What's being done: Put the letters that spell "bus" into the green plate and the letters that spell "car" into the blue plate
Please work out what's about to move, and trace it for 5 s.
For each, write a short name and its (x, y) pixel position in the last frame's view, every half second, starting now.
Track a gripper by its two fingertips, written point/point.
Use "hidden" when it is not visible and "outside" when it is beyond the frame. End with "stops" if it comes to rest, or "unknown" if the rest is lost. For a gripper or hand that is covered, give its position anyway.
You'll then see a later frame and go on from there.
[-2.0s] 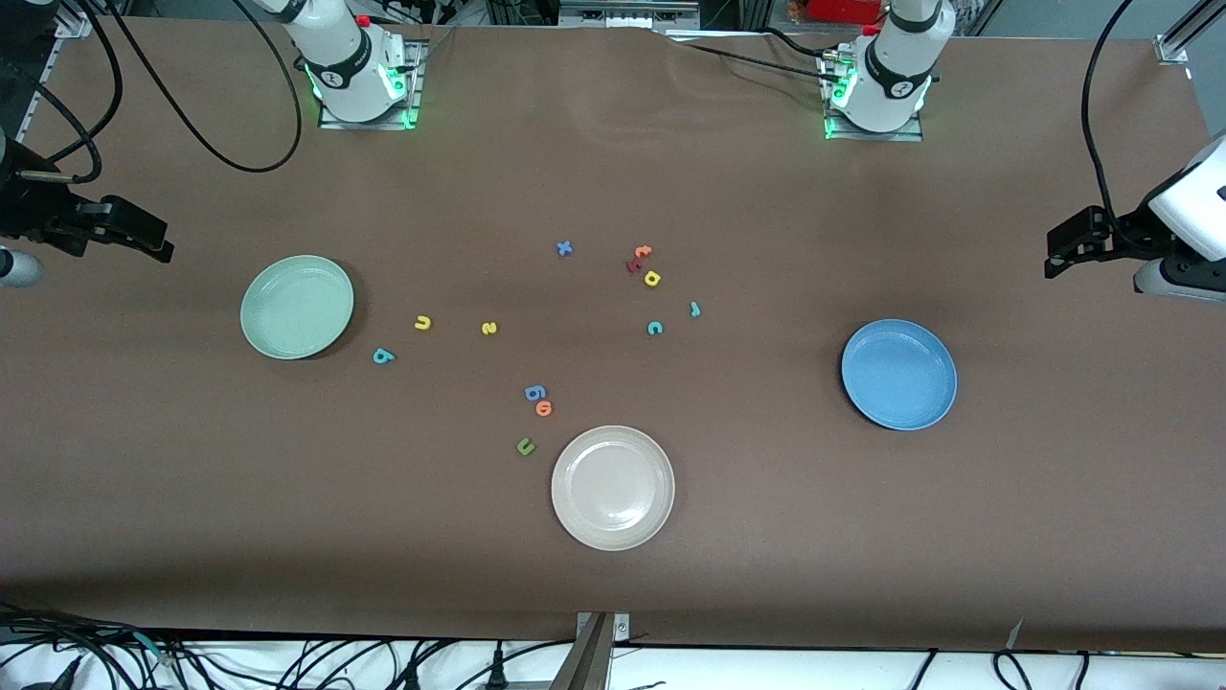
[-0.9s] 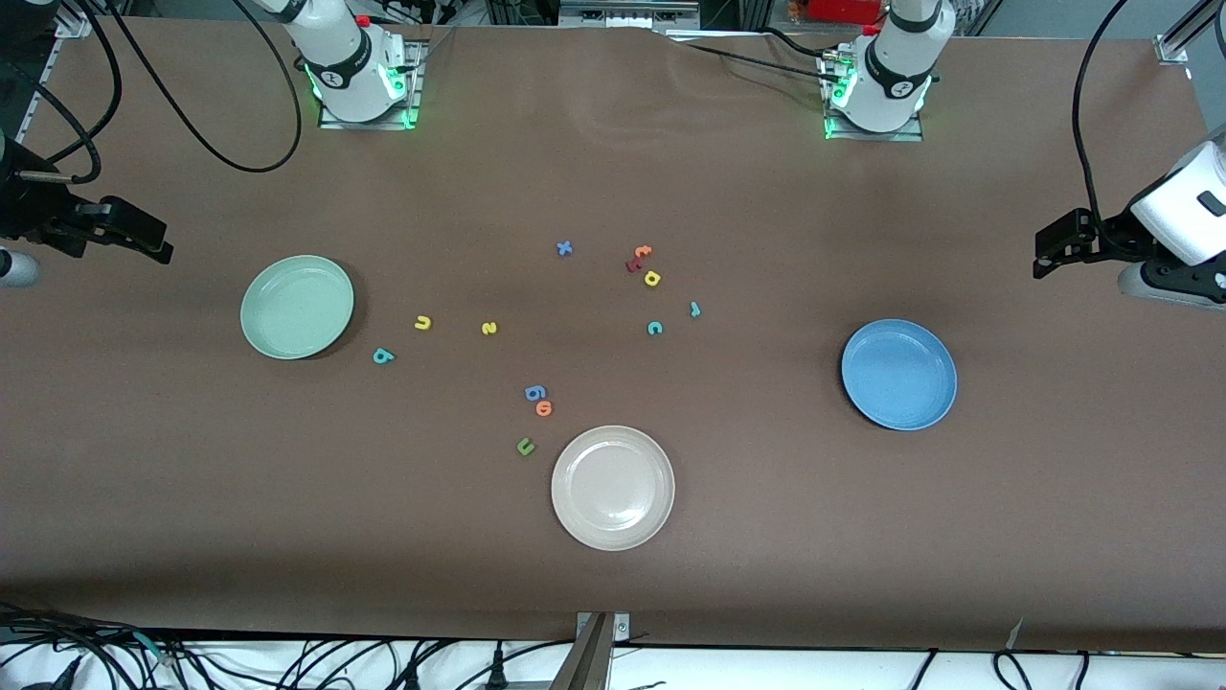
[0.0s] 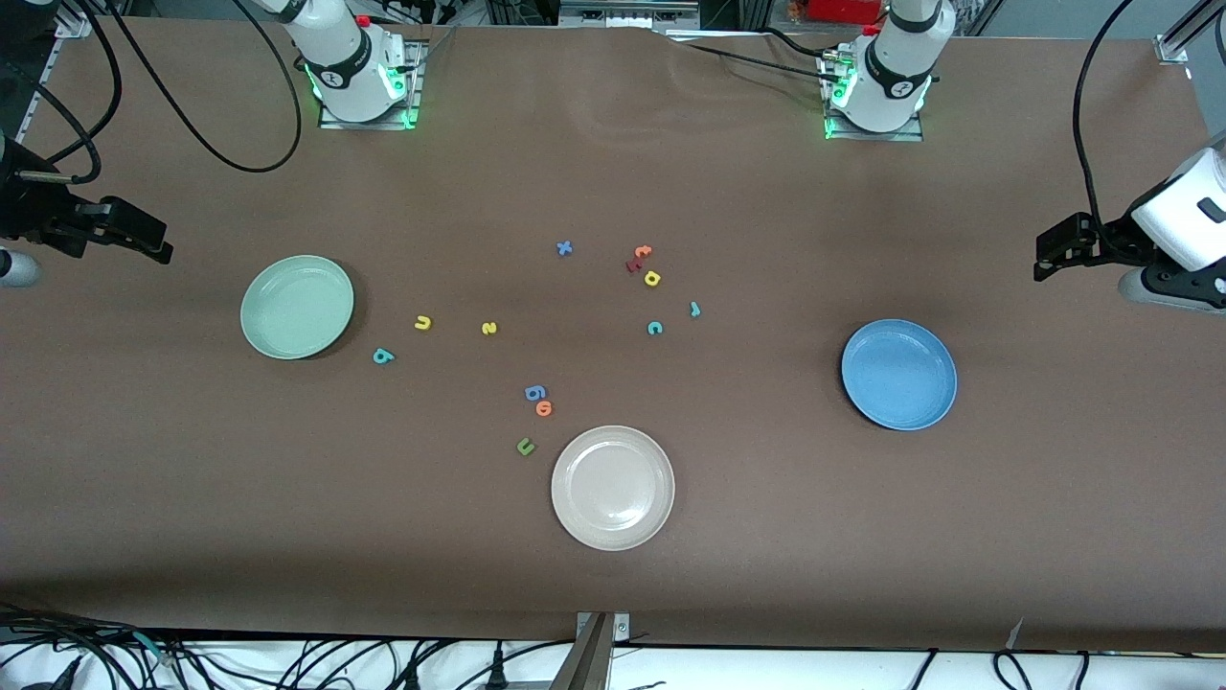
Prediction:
robot's left gripper: (1038, 275)/(1118, 288) (1039, 275)/(1120, 288) (1039, 275)/(1120, 288) (1039, 275)/(1120, 288) (1039, 275)/(1120, 288) (1038, 275)/(1119, 289) (1034, 274)/(1114, 288) (1022, 274)/(1101, 287) (913, 292)/(985, 304) (801, 323)/(863, 325) (724, 311)/(778, 303)
robot's right gripper: (88, 251)/(167, 256) (88, 251)/(167, 256) (88, 251)/(167, 256) (88, 251)/(167, 256) (88, 251)/(167, 256) (88, 251)/(167, 256) (88, 251)/(167, 256) (88, 251)/(167, 256) (96, 255)/(174, 260) (169, 294)/(240, 299) (257, 317)/(318, 323)

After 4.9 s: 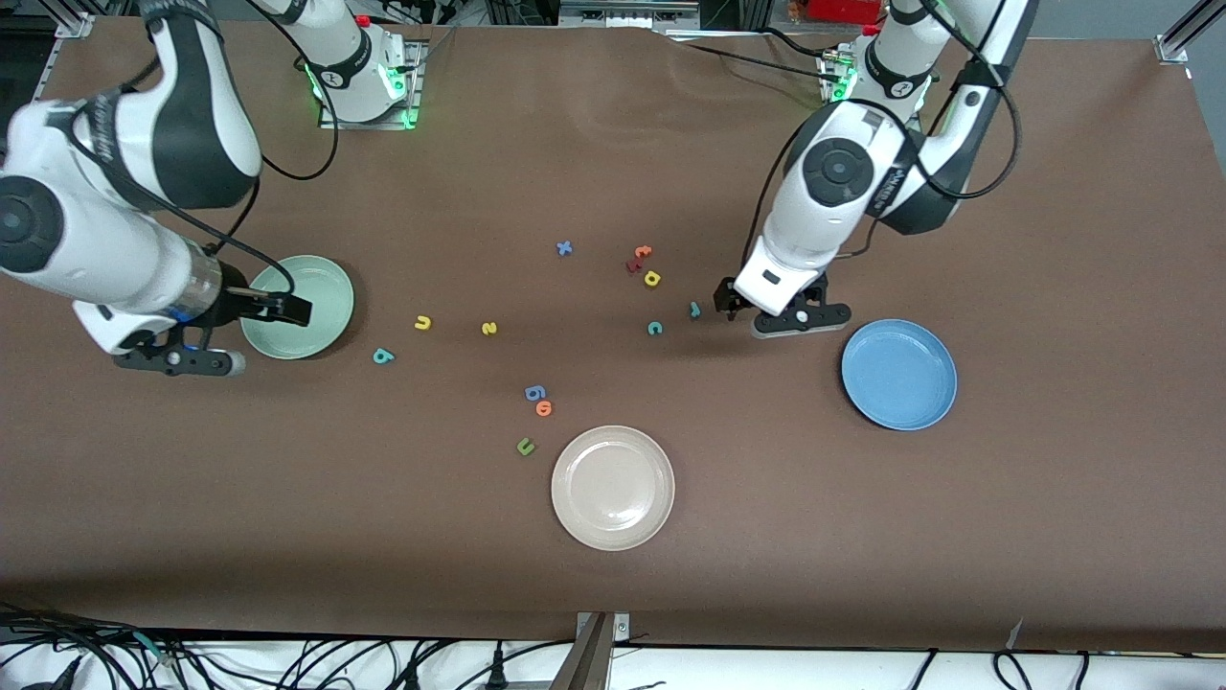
robot's left gripper: (729, 313)/(784, 307) (711, 316)/(763, 305) (693, 313)/(744, 305) (683, 311)/(732, 303) (669, 304)/(716, 303) (676, 304)/(711, 306) (679, 303)/(703, 305) (682, 303)/(696, 304) (687, 304)/(692, 304) (695, 307)/(700, 307) (730, 309)/(736, 310)
robot's right gripper: (241, 314)/(304, 319) (306, 331)/(361, 336) (332, 333)/(380, 344) (360, 341)/(402, 361) (359, 348)/(399, 367) (364, 353)/(400, 371) (368, 352)/(398, 367) (368, 348)/(398, 363) (369, 347)/(398, 362) (375, 353)/(395, 363) (378, 354)/(393, 362)

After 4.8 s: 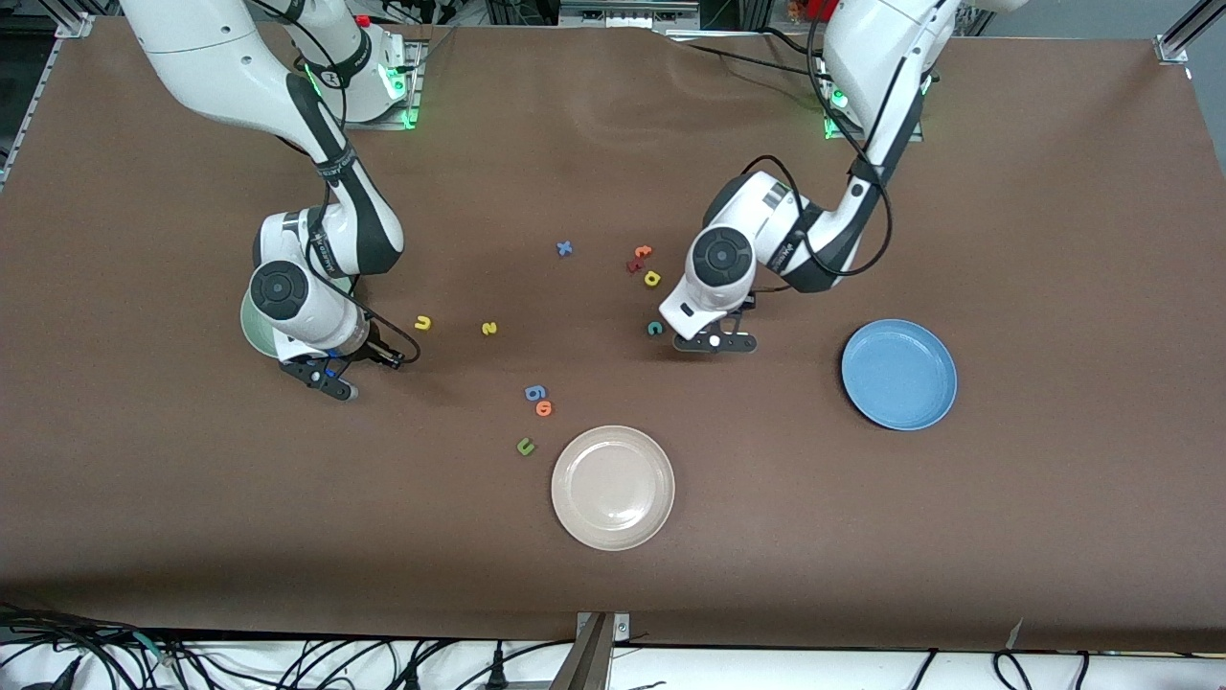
robot's left gripper: (708, 307)/(713, 307) (806, 327)/(812, 328) (879, 349)/(885, 351) (886, 376)/(892, 378) (872, 372)/(902, 385) (800, 364)/(849, 378) (693, 349)/(743, 351) (655, 336)/(703, 328) (646, 329)/(693, 318) (640, 328)/(685, 317) (640, 328)/(673, 321)
robot's right gripper: (378, 354)/(393, 362) (366, 340)/(382, 349) (305, 310)/(323, 319) (261, 312)/(279, 319) (267, 314)/(289, 321) (264, 308)/(313, 323) (350, 309)/(396, 331) (390, 327)/(432, 345) (393, 320)/(434, 338) (400, 317)/(438, 333) (405, 318)/(436, 331)

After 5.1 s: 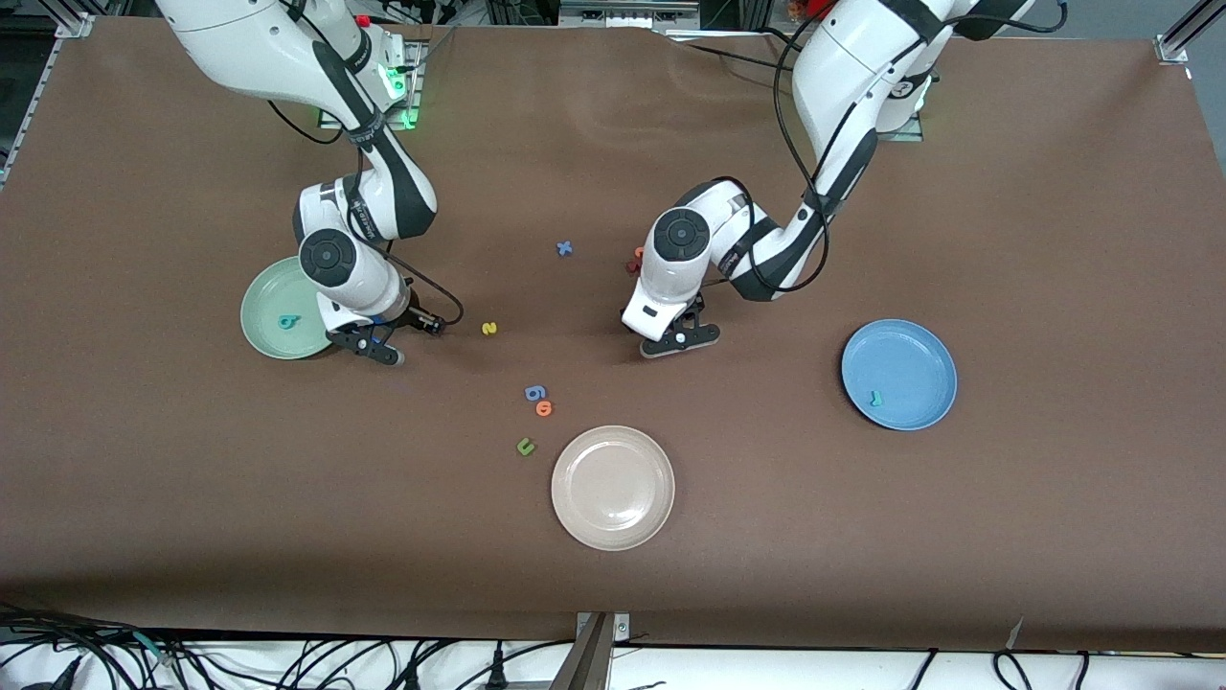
robot's left gripper: (642, 329)/(670, 323) (648, 328)/(665, 325) (650, 329)/(664, 325) (660, 329)/(674, 325) (725, 346)/(740, 343) (807, 357)/(823, 359) (875, 369)/(891, 373) (878, 373)/(902, 382) (835, 364)/(885, 375) (748, 341)/(799, 335) (673, 321)/(715, 298)
robot's right gripper: (408, 319)/(434, 330) (416, 323)/(428, 328) (412, 317)/(424, 322) (342, 295)/(356, 300) (280, 281)/(294, 284) (296, 281)/(309, 284) (297, 278)/(311, 281) (276, 272)/(321, 282) (290, 272)/(339, 286) (390, 276)/(433, 301) (451, 299)/(488, 327)

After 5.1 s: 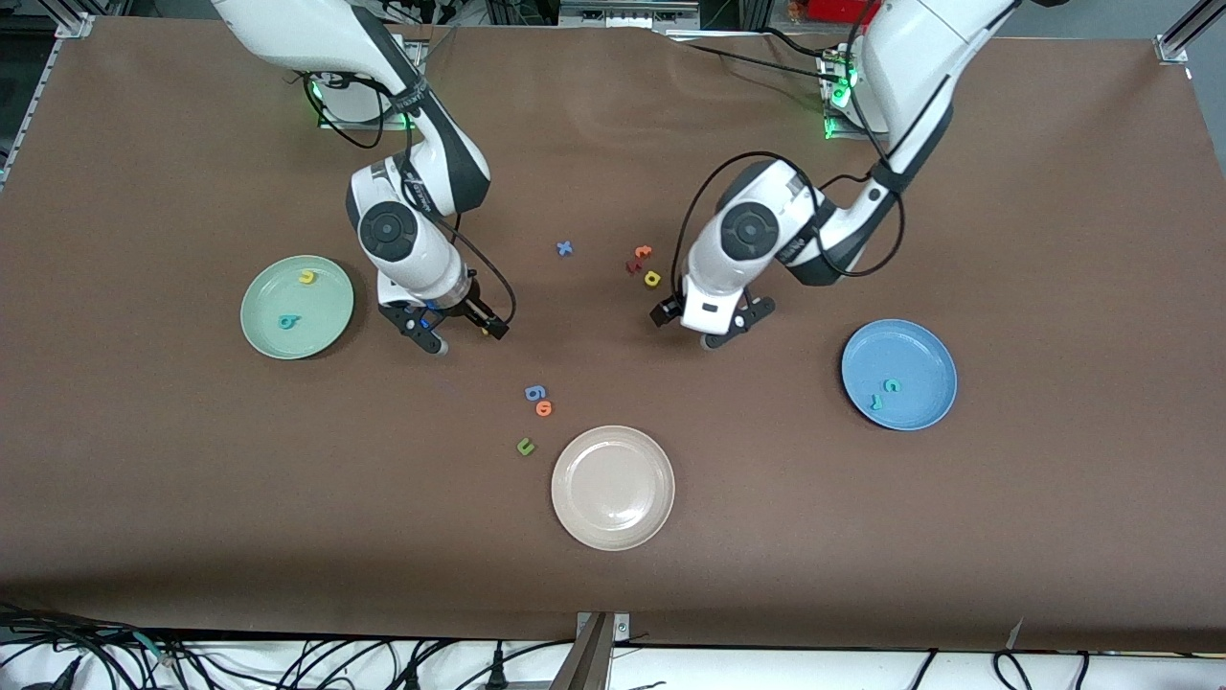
robot's left gripper: (664, 316)/(705, 291) (650, 309)/(685, 278) (635, 300)/(669, 270) (634, 299)/(664, 272) (634, 296)/(660, 273) (633, 291)/(654, 273) (635, 289)/(650, 276) (636, 288)/(649, 277) (638, 287)/(648, 278) (659, 307)/(669, 298) (723, 339)/(736, 331)
robot's right gripper: (461, 302)/(497, 330) (474, 311)/(508, 339) (478, 315)/(506, 340) (478, 318)/(503, 340) (481, 321)/(500, 338) (485, 326)/(495, 334) (471, 321)/(481, 329) (377, 289)/(390, 296) (295, 293)/(309, 298) (306, 302)/(319, 306) (306, 304)/(322, 309)

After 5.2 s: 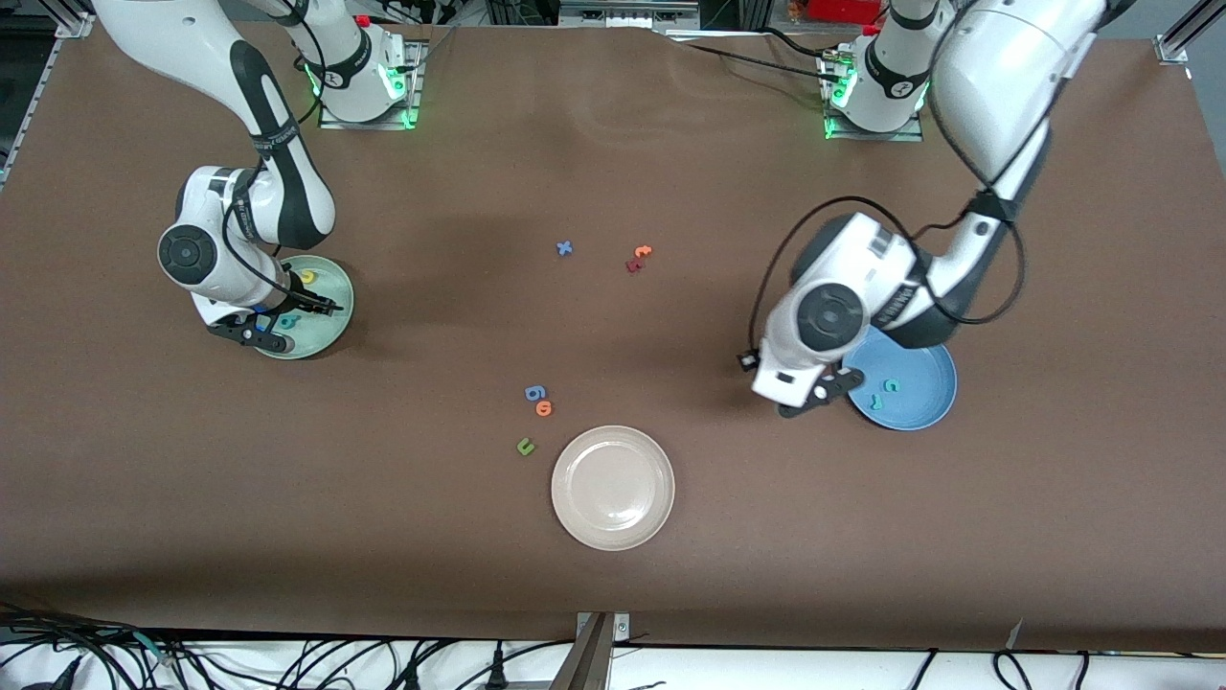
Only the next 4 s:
robot's left gripper: (764, 353)/(779, 347) (845, 371)/(861, 373) (872, 381)/(899, 387) (917, 365)/(977, 374) (972, 304)/(1044, 308) (1033, 276)/(1107, 270) (1071, 250)/(1150, 243) (1086, 240)/(1165, 238) unknown
robot's right gripper: (301, 303)/(326, 310) (279, 283)/(327, 297) (220, 244)/(278, 257) (152, 217)/(221, 231) (103, 209)/(177, 215) (127, 231)/(201, 231) stops

